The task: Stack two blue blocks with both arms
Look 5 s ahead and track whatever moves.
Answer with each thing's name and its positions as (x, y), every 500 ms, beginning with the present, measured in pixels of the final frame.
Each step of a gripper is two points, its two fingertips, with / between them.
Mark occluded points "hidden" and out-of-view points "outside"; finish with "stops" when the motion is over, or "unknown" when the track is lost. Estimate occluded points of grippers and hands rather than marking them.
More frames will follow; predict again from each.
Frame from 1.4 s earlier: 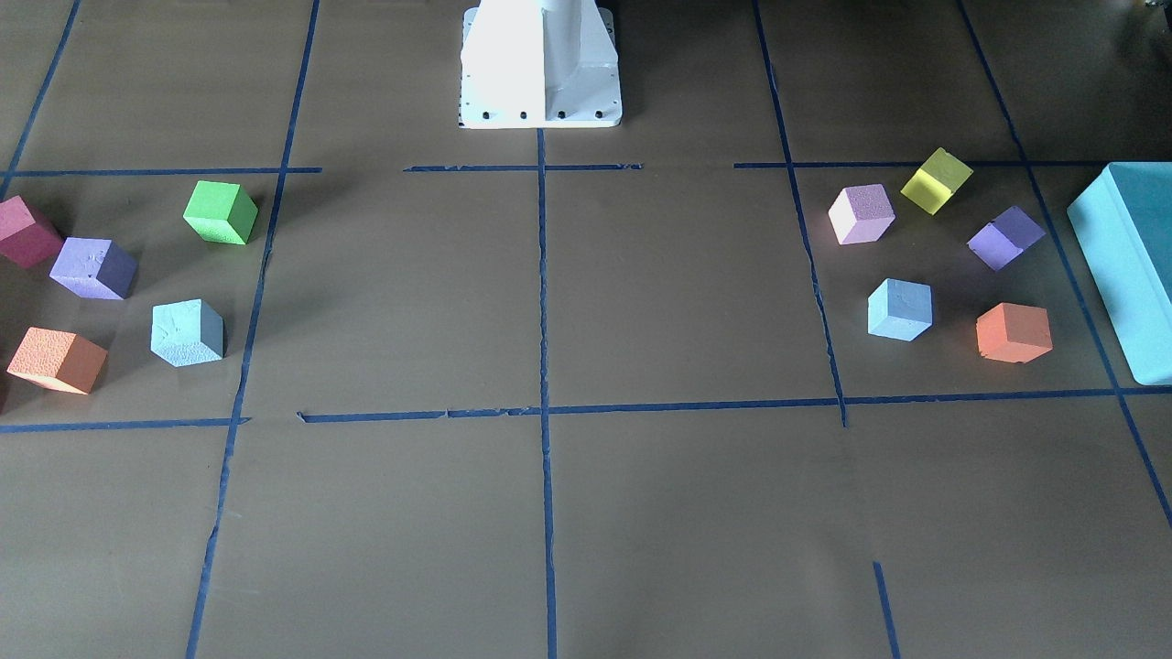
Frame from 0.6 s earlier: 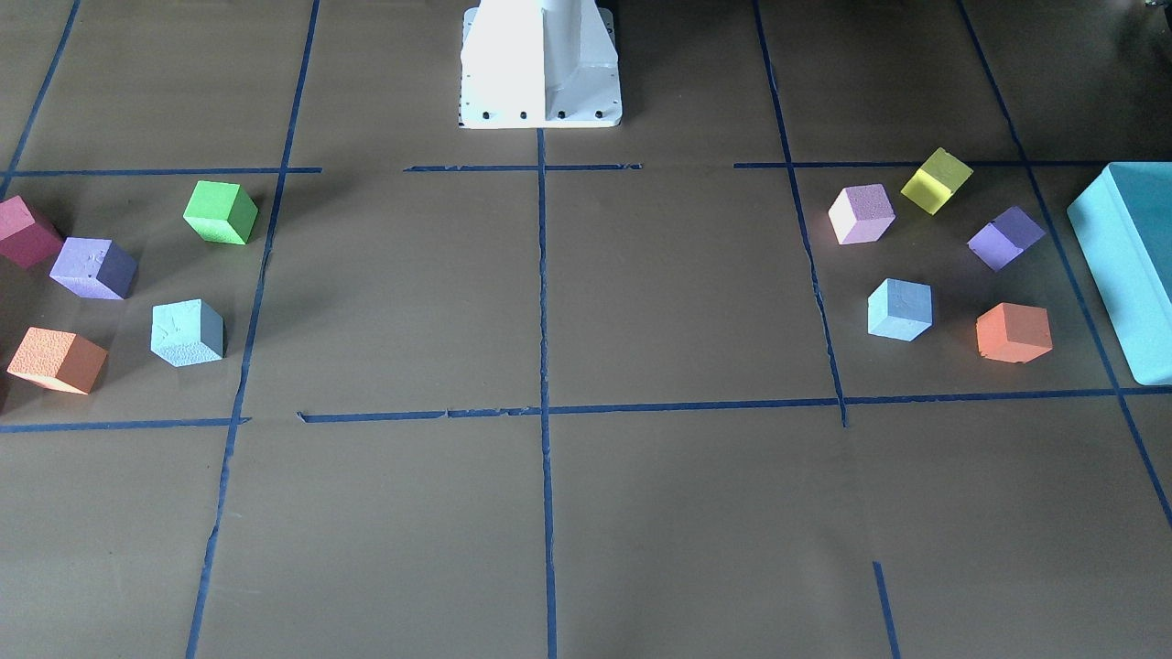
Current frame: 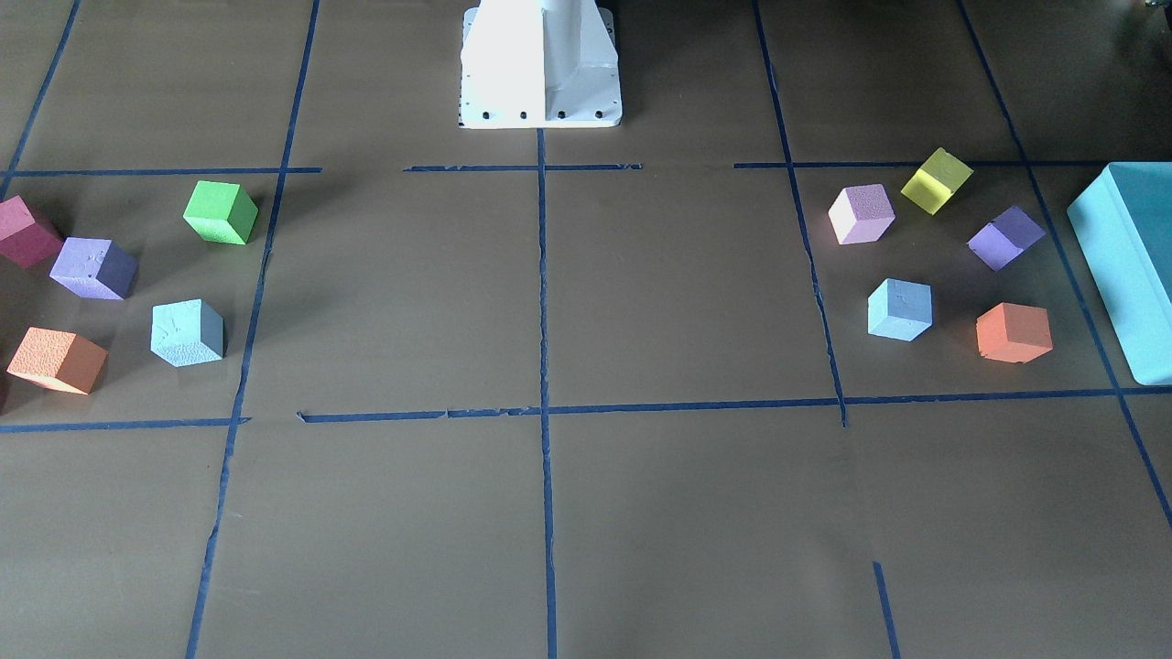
light blue block: (187, 333) (187, 333) (187, 333) (187, 333) (187, 333) (187, 333) (187, 333) (187, 333) (212, 331) (259, 326) (342, 318)
robot's right gripper: outside outside outside (38, 278)/outside (132, 315)/(57, 332) (190, 317)/(118, 331) (212, 323)/(142, 336) (220, 324)/(152, 336) (206, 329)/(163, 338) (244, 324)/(200, 332) (404, 298)/(361, 301)

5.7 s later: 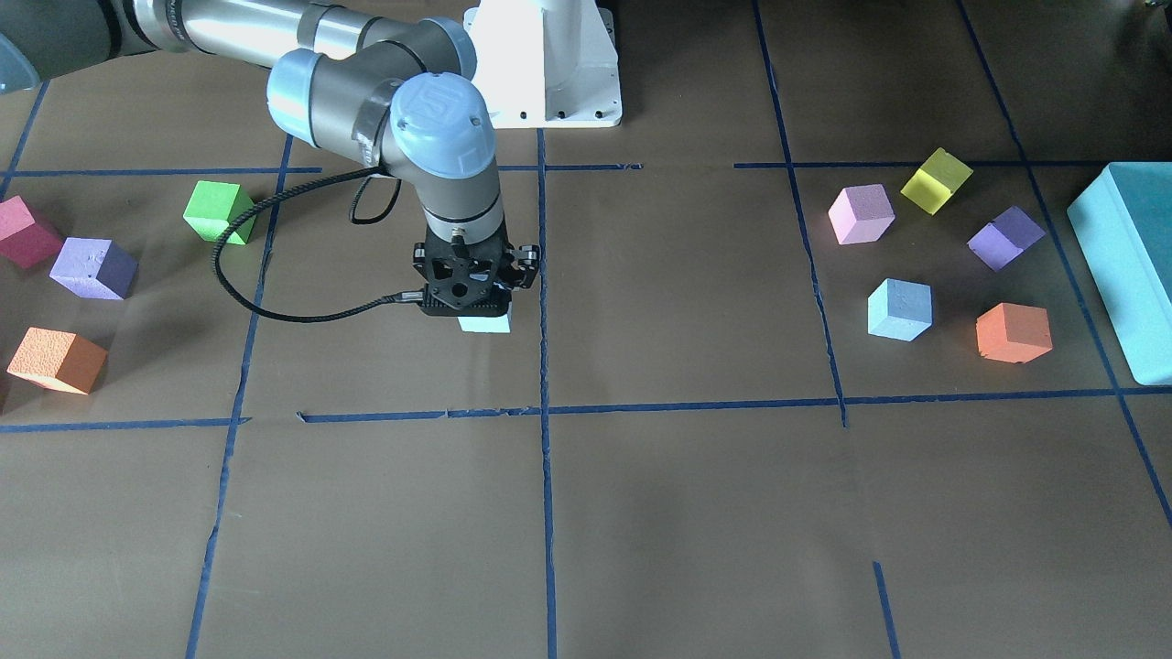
light blue block: (485, 304) (504, 307) (523, 310) (541, 313) stops
robot's left gripper: outside outside outside outside outside outside outside outside (1099, 166)/(1026, 154) (983, 227)/(912, 220) (959, 294)/(893, 287)
robot's right gripper: (534, 310)/(495, 308) (556, 314)/(519, 311) (559, 313)/(521, 311) (564, 312)/(524, 311) (580, 310)/(518, 309) (584, 307)/(518, 306) (551, 287)/(477, 282) (397, 279)/(306, 281) (171, 273)/(70, 288) outside outside

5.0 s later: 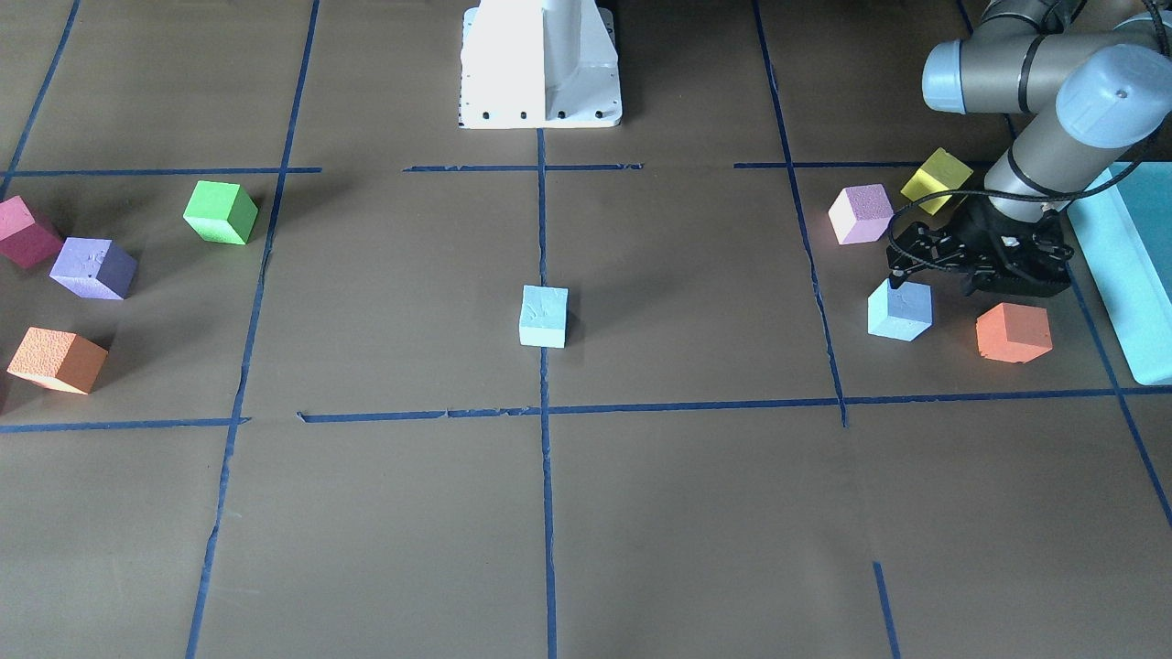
light blue block: (899, 309) (899, 309) (899, 309) (897, 309) (895, 304) (892, 264) (787, 267) (683, 271) (601, 283) (547, 300) (546, 300)
robot's left gripper: (960, 293)/(893, 286) (946, 303)/(881, 298) (940, 303)/(876, 298) (928, 308)/(866, 302) (914, 312)/(873, 307) (911, 262)/(869, 260) (839, 235)/(791, 237) (721, 251)/(673, 254) (600, 282)/(555, 283) (572, 301)/(529, 301) (569, 299)/(526, 298)

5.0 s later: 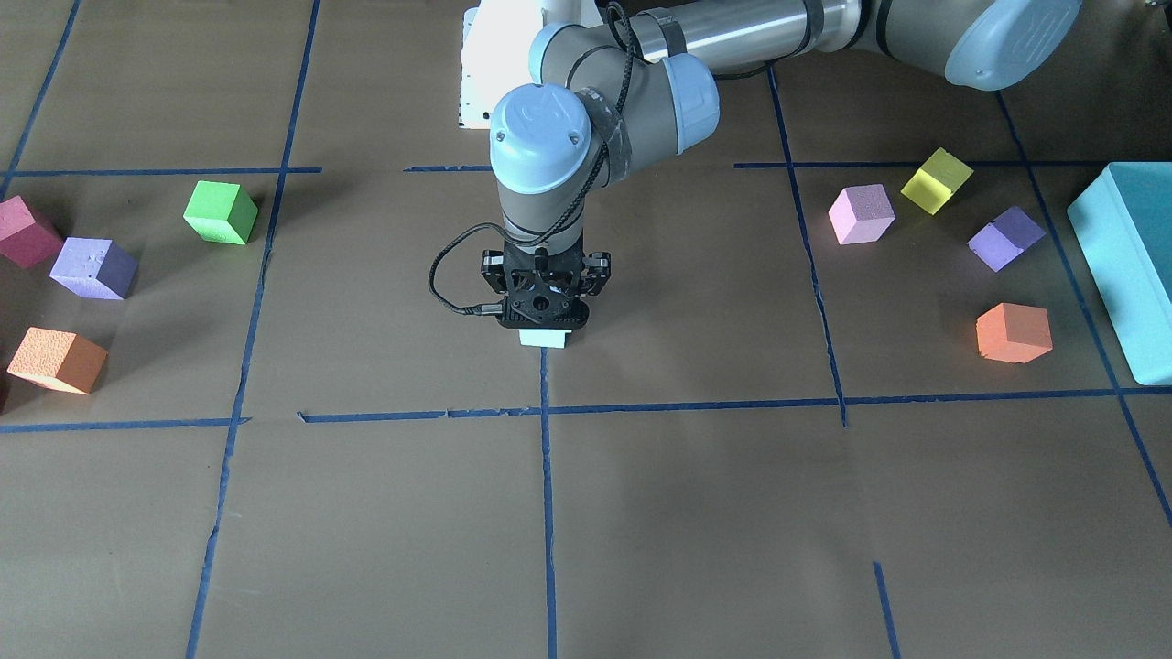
robot's left gripper: (569, 300)/(527, 298) (565, 296)/(523, 294) (574, 297)/(522, 295) (578, 295)/(509, 291) (621, 240)/(545, 237) (821, 203)/(742, 193) (1081, 193)/(996, 183) outside outside outside outside

